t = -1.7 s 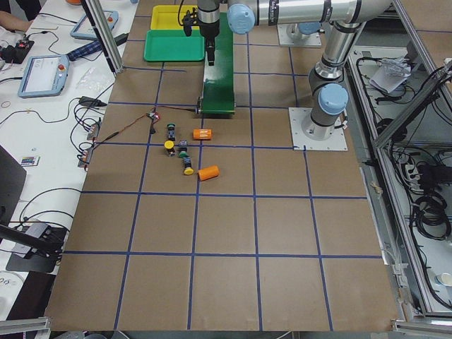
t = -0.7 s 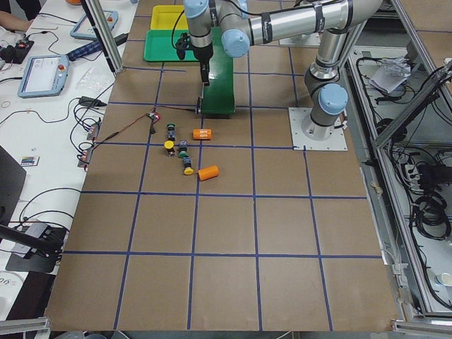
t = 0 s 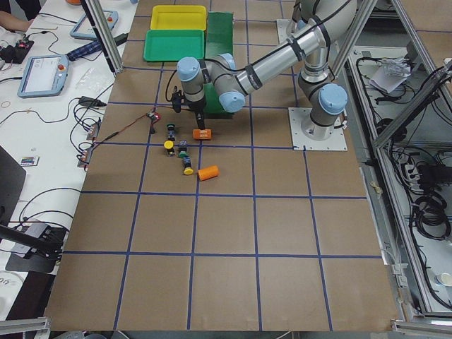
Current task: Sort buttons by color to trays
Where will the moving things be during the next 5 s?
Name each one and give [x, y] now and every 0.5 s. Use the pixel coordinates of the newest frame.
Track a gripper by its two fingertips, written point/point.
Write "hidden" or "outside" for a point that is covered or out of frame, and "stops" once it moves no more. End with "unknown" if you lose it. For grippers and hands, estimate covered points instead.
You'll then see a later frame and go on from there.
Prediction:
orange cylinder with white print: [202, 134] [202, 134] [202, 133] [207, 121] [212, 109] [216, 97] [217, 95] [219, 92] [220, 89] [222, 86] [221, 83]
robot's left gripper: [203, 129]/[201, 113] [201, 139]/[201, 123] [203, 143]/[202, 127] [205, 137]/[205, 129] [208, 121]/[213, 113] [211, 101]/[220, 96] [213, 97]/[222, 93] [207, 96]/[222, 88] [184, 95]/[201, 86] [169, 120]/[187, 113] [165, 129]/[183, 124]

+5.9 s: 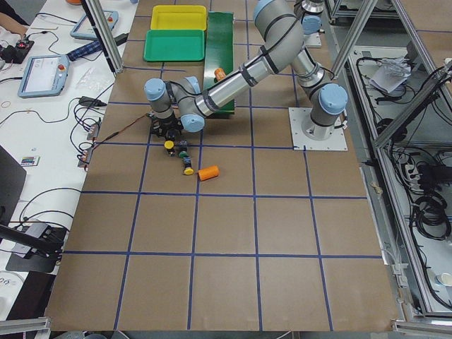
orange cylinder with white print: [220, 76] [219, 72] hidden hidden hidden hidden [220, 60] [220, 59] [220, 57] [220, 55] [220, 52]
green push button: [171, 131] [173, 126] [186, 117] [204, 104] [220, 93] hidden hidden hidden hidden [219, 78] [219, 75]
robot's left gripper: [166, 139]/[182, 133] [173, 134]/[179, 132] [181, 113]/[188, 111] [210, 97]/[216, 95] [214, 96]/[223, 93] [196, 94]/[213, 88] [180, 118]/[195, 107] [176, 142]/[185, 126] [178, 154]/[189, 139] [177, 158]/[192, 146] [177, 154]/[192, 144]

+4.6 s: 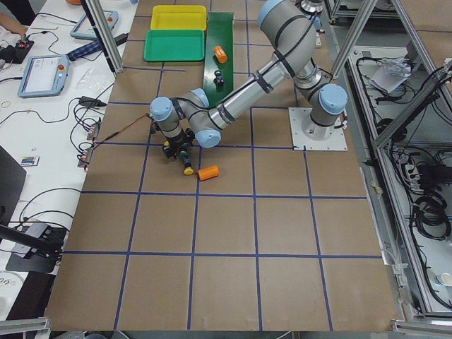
orange cylinder with white print: [220, 54] [220, 52] [220, 50] hidden hidden hidden hidden hidden hidden [220, 35] [220, 33]
green push button: [219, 78] [219, 75] [219, 73] hidden hidden hidden hidden hidden hidden [220, 57] [220, 55]
green push button: [183, 149] [183, 149] [183, 147] [193, 120] [203, 94] [208, 84] [210, 86] [211, 87] [212, 85] [213, 78] [213, 76]
robot's left gripper: [177, 157]/[191, 146] [177, 154]/[192, 144] [180, 151]/[188, 145] [187, 126]/[195, 120] [203, 92]/[212, 88] [209, 87]/[218, 85] [203, 88]/[219, 84] [188, 91]/[206, 85] [183, 129]/[200, 120] [180, 156]/[199, 148] [177, 164]/[195, 158]
robot's right gripper: outside outside outside [229, 6]/[217, 1] [231, 14]/[218, 13] [231, 17]/[216, 17] [229, 19]/[215, 20] [229, 21]/[215, 22] [230, 22]/[215, 22] stops

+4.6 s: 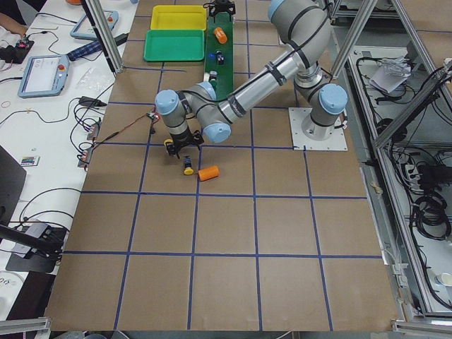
orange cylinder with white print: [220, 35] [220, 33] [220, 31] hidden hidden hidden [220, 23] hidden hidden [221, 17] [221, 16]
green push button: [220, 57] [220, 54] [220, 52] hidden hidden hidden hidden hidden hidden [220, 36] [220, 35]
green push button: [213, 78] [213, 76] [213, 73] hidden hidden hidden hidden hidden hidden [214, 54] [214, 53]
yellow push button: [188, 166] [187, 167] [187, 167] [195, 140] [202, 113] [208, 91] [214, 89] [216, 90] hidden hidden hidden
robot's left gripper: [180, 158]/[199, 150] [176, 164]/[194, 158] [180, 164]/[188, 161] [187, 153]/[194, 150] [197, 112]/[203, 110] [206, 87]/[212, 87] [212, 85]/[218, 85] [199, 82]/[215, 80] [175, 94]/[193, 89] [171, 130]/[186, 119] [158, 142]/[173, 130]

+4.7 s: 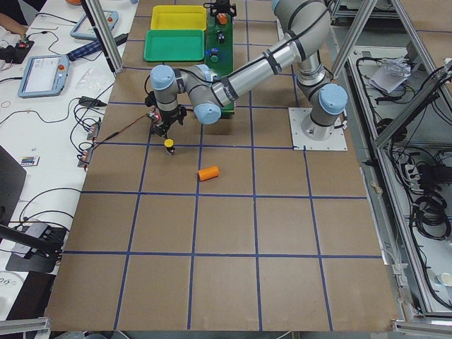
orange cylinder with white print: [221, 17] [222, 16] [222, 15] hidden hidden hidden hidden hidden [218, 7] stops
green push button: [220, 36] [220, 34] [220, 32] [220, 30] [220, 27] [220, 25] [217, 21] [213, 16] [207, 16] [195, 30] [186, 39]
green push button: [214, 54] [214, 52] [214, 50] [214, 48] [215, 46] [215, 44] hidden hidden hidden hidden [215, 34]
yellow push button: [169, 147] [169, 147] [169, 147] [169, 147] [172, 143] [179, 134] hidden hidden hidden hidden hidden
robot's left gripper: [167, 137]/[181, 124] [156, 143]/[171, 131] [162, 147]/[176, 135] [165, 149]/[179, 136] [169, 149]/[176, 142] [175, 141]/[180, 136] [200, 109]/[203, 103] [216, 82]/[216, 76] [212, 79]/[211, 73] [214, 84]/[213, 78] [214, 90]/[212, 74]
robot's right gripper: [231, 24]/[217, 24] [231, 24]/[217, 24] [231, 25]/[217, 25] [231, 26]/[217, 26] [230, 27]/[216, 26] [230, 27]/[216, 27] [228, 29]/[218, 29] [222, 26]/[217, 26] [210, 15]/[205, 14] [194, 29]/[189, 28] [193, 37]/[183, 36]

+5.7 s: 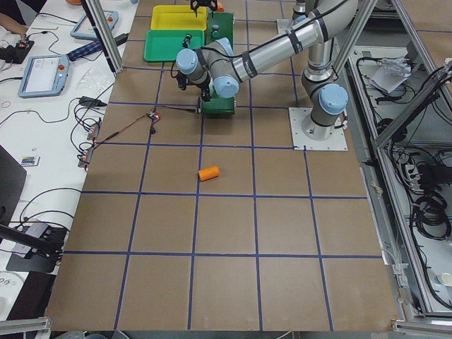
green push button: [215, 31] [215, 29] [213, 25] [212, 21] [210, 16] [206, 23] [202, 32] [197, 40] hidden hidden hidden
plain orange cylinder: [208, 173] [208, 173] [208, 173] [208, 173] [208, 173] [209, 156] [209, 137] [210, 118] [215, 99] [218, 87] [217, 84]
robot's left gripper: [210, 97]/[209, 79] [204, 129]/[205, 111] [205, 160]/[206, 141] [203, 181]/[201, 162] [209, 183]/[205, 165] [209, 178]/[206, 169] [209, 161]/[204, 153] [213, 126]/[205, 120] [221, 101]/[212, 98] [222, 88]/[213, 86] [224, 89]/[214, 88]
robot's right gripper: [212, 19]/[197, 18] [226, 24]/[211, 24] [226, 25]/[213, 25] [224, 26]/[215, 26] [215, 22]/[208, 22] [202, 29]/[196, 29] [200, 35]/[192, 34] [205, 20]/[191, 19] [223, 11]/[208, 11] [230, 14]/[215, 14] [231, 18]/[216, 17]

